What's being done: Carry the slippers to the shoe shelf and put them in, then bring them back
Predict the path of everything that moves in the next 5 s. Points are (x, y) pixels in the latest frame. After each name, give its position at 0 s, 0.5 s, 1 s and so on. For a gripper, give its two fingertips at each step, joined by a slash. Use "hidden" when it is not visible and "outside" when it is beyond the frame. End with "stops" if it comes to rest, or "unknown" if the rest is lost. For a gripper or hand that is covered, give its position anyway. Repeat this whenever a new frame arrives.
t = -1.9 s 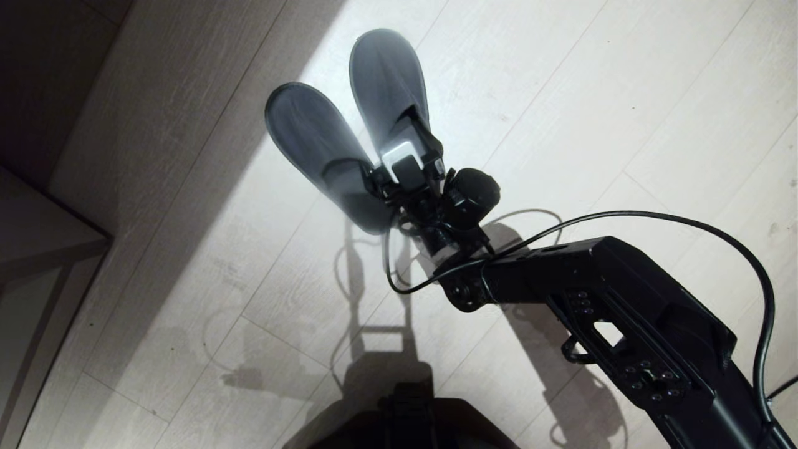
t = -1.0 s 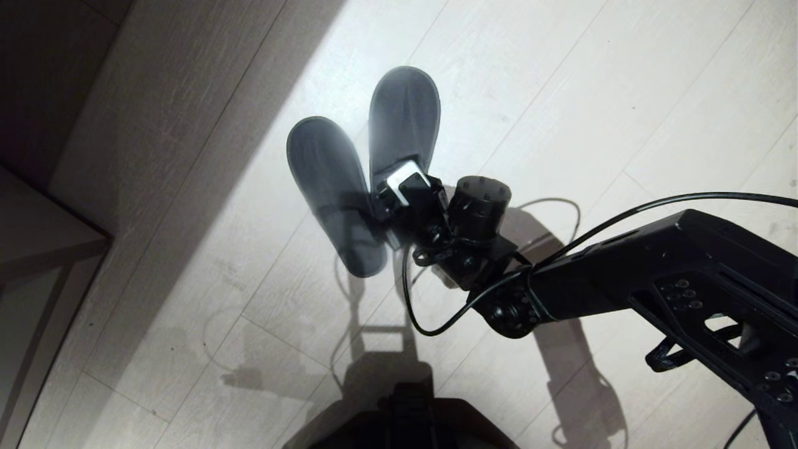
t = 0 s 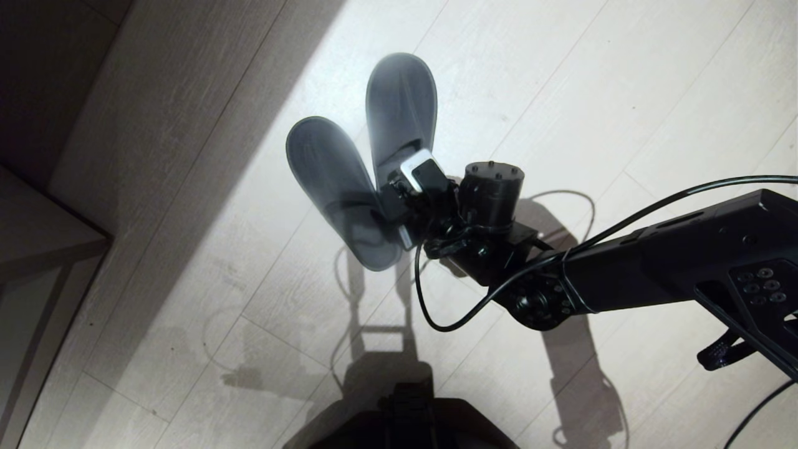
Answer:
robot's right gripper: (370, 209)/(422, 174) (372, 235)/(422, 203) (387, 236)/(437, 203) (367, 201)/(420, 176) (353, 201)/(403, 187) (352, 238)/(400, 222) (360, 252)/(408, 236) (376, 227)/(428, 213) (386, 209)/(437, 205) (389, 214)/(440, 210) (394, 186)/(448, 179)

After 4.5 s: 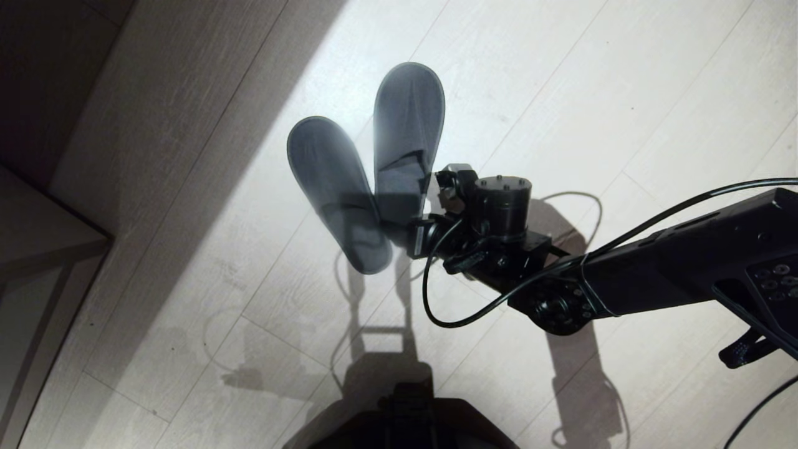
dark grey slipper: (407, 150) (407, 150) (407, 150) (407, 150) (407, 150) (402, 145) (396, 138) (389, 132) (382, 136) stops
robot's right gripper: (389, 217)/(439, 213) (394, 189)/(448, 183) (384, 154)/(439, 147) (376, 140)/(433, 129) (398, 147)/(456, 132) (417, 137)/(473, 125) (397, 145)/(447, 127) (382, 139)/(427, 121) (371, 136)/(418, 118) (377, 126)/(432, 103) (337, 139)/(403, 116)

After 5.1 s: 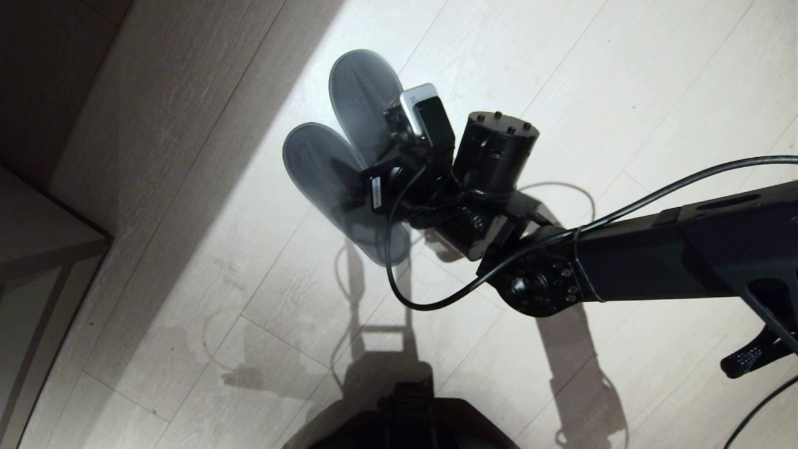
dark grey slipper: (345, 195) (345, 195) (345, 195) (345, 195) (345, 195) (345, 186) (344, 174) (346, 199) (351, 232) (354, 242) (354, 242)
dark grey slipper: (380, 136) (380, 136) (380, 136) (380, 136) (380, 136) (380, 126) (381, 114) (381, 137) (386, 172) (389, 183) (389, 183)
robot's right gripper: (326, 155)/(392, 130) (316, 212)/(380, 176) (326, 242)/(385, 200) (348, 213)/(405, 174) (347, 199)/(402, 162) (349, 184)/(400, 145) (351, 158)/(401, 116) (354, 196)/(397, 151) (368, 242)/(404, 192) (391, 264)/(425, 213) (383, 231)/(426, 187)

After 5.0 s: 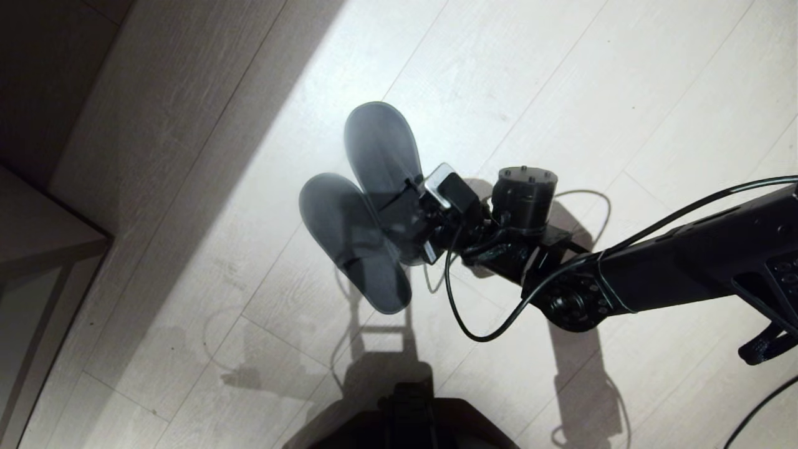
robot's right gripper: (383, 231)/(426, 187) (356, 214)/(406, 178) (375, 215)/(405, 197) (386, 229)/(387, 229) (413, 248)/(414, 248) (416, 252)/(418, 252) (419, 270)/(421, 270) (426, 270)/(427, 270) (436, 217)/(437, 217) (432, 194)/(433, 193) (406, 180)/(407, 180)

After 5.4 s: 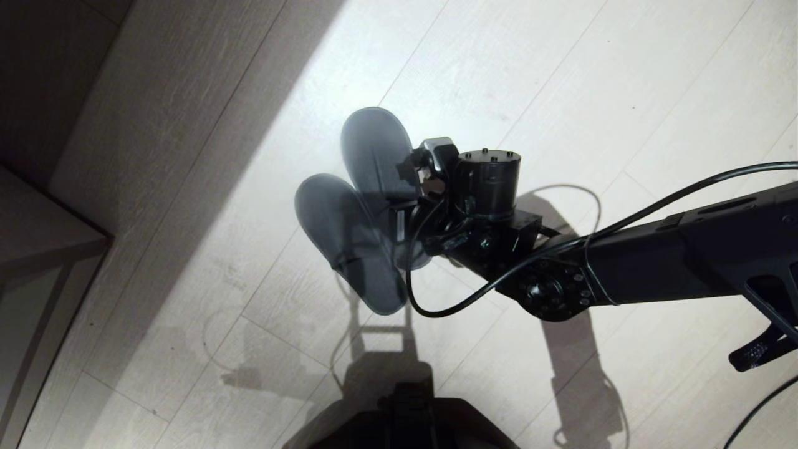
dark grey slipper: (388, 187) (388, 189) (395, 211) (397, 213) (397, 213) (397, 213) (397, 213) (397, 213) (397, 213) (397, 213) (394, 204)
robot's right gripper: (390, 199)/(392, 198) (394, 230)/(396, 230) (404, 261)/(405, 260) (405, 248)/(406, 248) (386, 241)/(404, 235) (352, 268)/(396, 249) (349, 268)/(402, 242) (347, 263)/(400, 232) (350, 268)/(402, 237) (358, 257)/(406, 222) (357, 245)/(405, 209)

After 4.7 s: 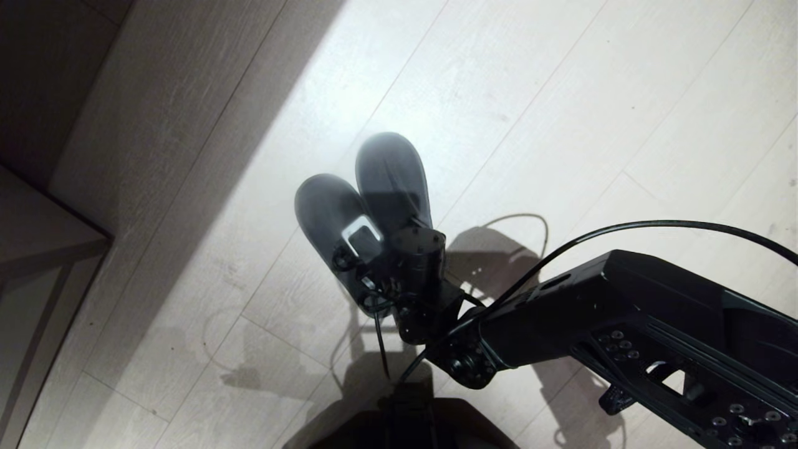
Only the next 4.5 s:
dark grey slipper: (348, 244) (346, 239) (344, 232) (340, 223) (336, 211) (339, 203) (346, 184) (365, 144) (394, 122) (418, 109)
dark grey slipper: (397, 212) (393, 199) (390, 188) (386, 177) (383, 168) (383, 167) (391, 148) (423, 95) (459, 78) (489, 77)
robot's right gripper: (359, 255)/(406, 219) (356, 237)/(404, 201) (351, 224)/(400, 187) (345, 213)/(395, 175) (339, 201)/(387, 164) (366, 177)/(377, 169) (372, 162)/(374, 161) (390, 115)/(392, 114) (428, 103)/(431, 102) (463, 88)/(465, 88)

